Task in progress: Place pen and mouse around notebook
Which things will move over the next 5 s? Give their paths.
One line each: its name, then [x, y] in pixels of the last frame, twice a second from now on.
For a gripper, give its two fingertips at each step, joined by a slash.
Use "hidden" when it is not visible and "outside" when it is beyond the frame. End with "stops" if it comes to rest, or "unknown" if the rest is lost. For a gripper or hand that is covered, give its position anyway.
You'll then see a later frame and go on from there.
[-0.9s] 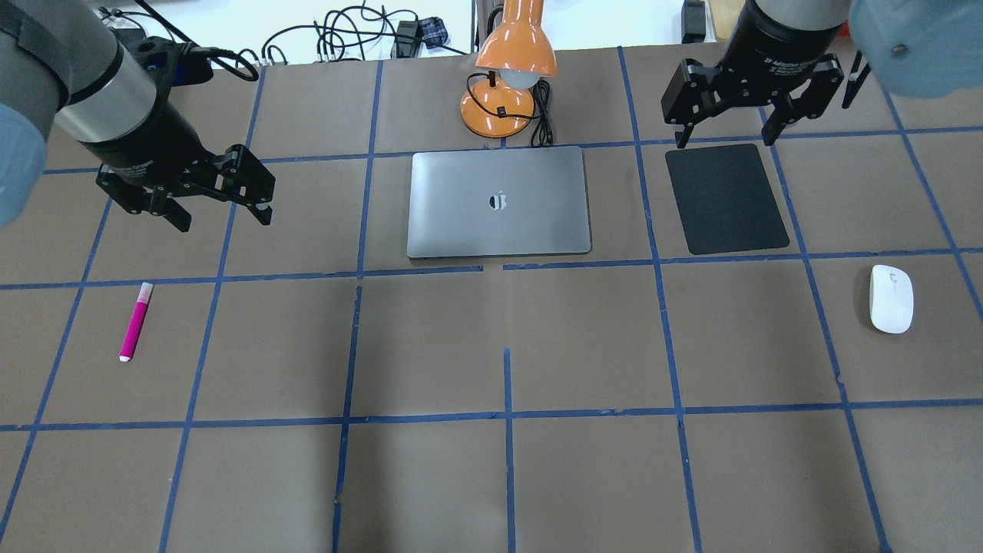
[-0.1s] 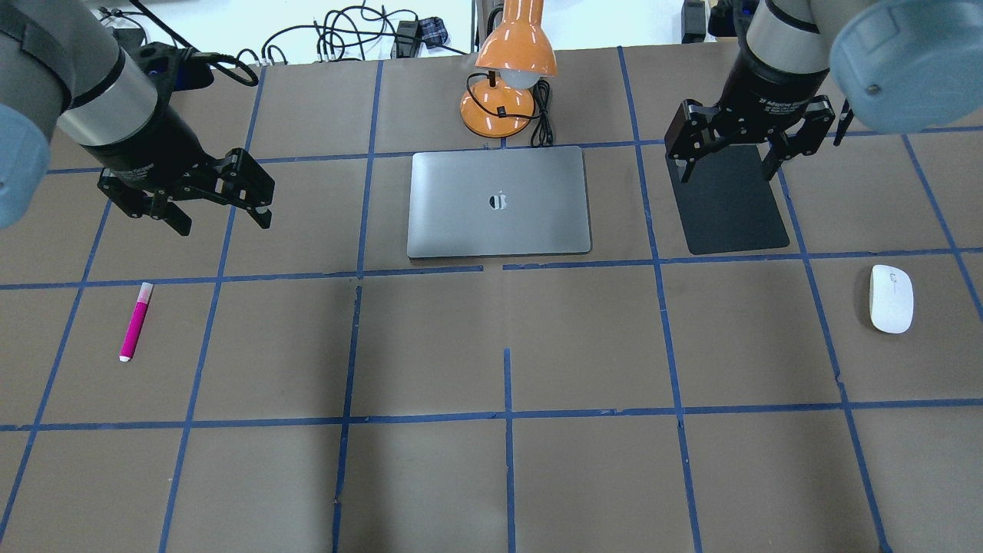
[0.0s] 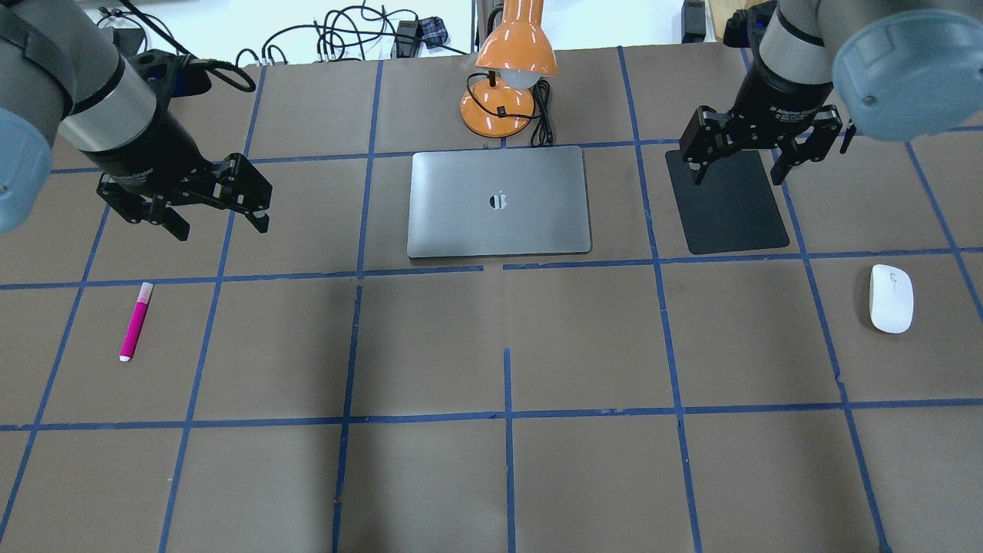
pink marker pen: [135, 321] [135, 321] [135, 321] [135, 321] [135, 321] [135, 321] [134, 319] [125, 302] [138, 264] [202, 233] [302, 239]
white computer mouse: [891, 298] [891, 298] [891, 298] [891, 298] [891, 298] [891, 298] [895, 297] [871, 236] [784, 188] [734, 180] [724, 188]
robot's left gripper: [190, 236]/[262, 228] [151, 265]/[216, 252] [106, 297]/[164, 291] [100, 316]/[152, 311] [105, 314]/[155, 309] [112, 314]/[156, 311] [130, 318]/[147, 316] [126, 304]/[135, 303] [125, 258]/[135, 255] [193, 232]/[204, 228] [296, 238]/[306, 232]
robot's right gripper: [701, 181]/[773, 182] [792, 222]/[853, 225] [857, 259]/[919, 269] [865, 280]/[928, 289] [867, 290]/[930, 296] [866, 294]/[926, 299] [874, 298]/[915, 302] [863, 242]/[905, 242] [751, 184]/[786, 181] [711, 182]/[744, 178] [702, 188]/[749, 182]

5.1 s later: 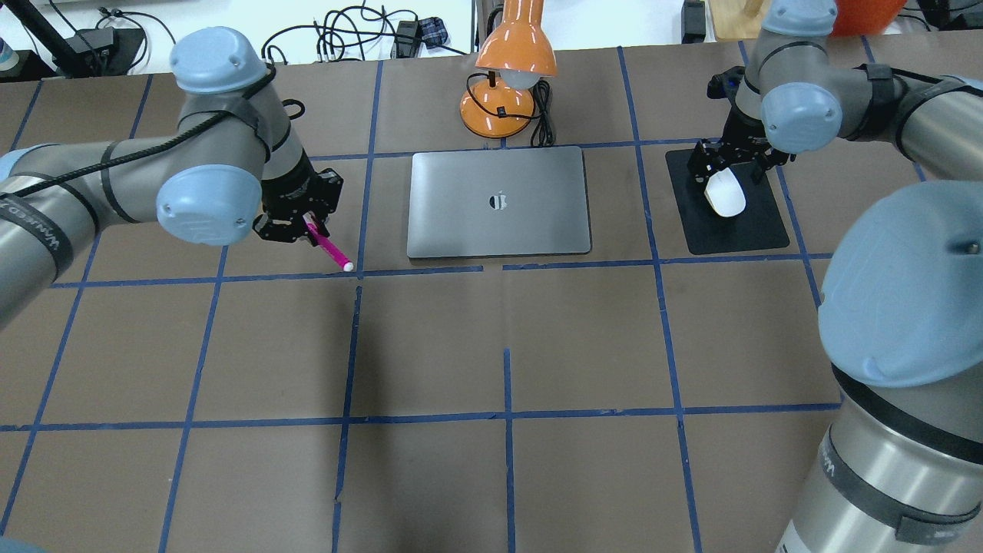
pink marker pen: [323, 241] [398, 267] [466, 291] [485, 300] [501, 307] stops
robot's left gripper: [317, 242]/[325, 235] [398, 271]/[403, 262] [458, 294]/[460, 285] [483, 308]/[485, 299] [493, 312]/[494, 303] [498, 316]/[499, 307] [479, 312]/[495, 274] [387, 257]/[429, 220] [274, 200]/[338, 179] [233, 192]/[305, 180] [225, 203]/[299, 201]
robot's right gripper: [702, 187]/[752, 180] [717, 158]/[772, 151] [681, 145]/[742, 135] [685, 169]/[758, 159] [668, 163]/[744, 152] [659, 164]/[734, 153] [669, 160]/[745, 152] stops

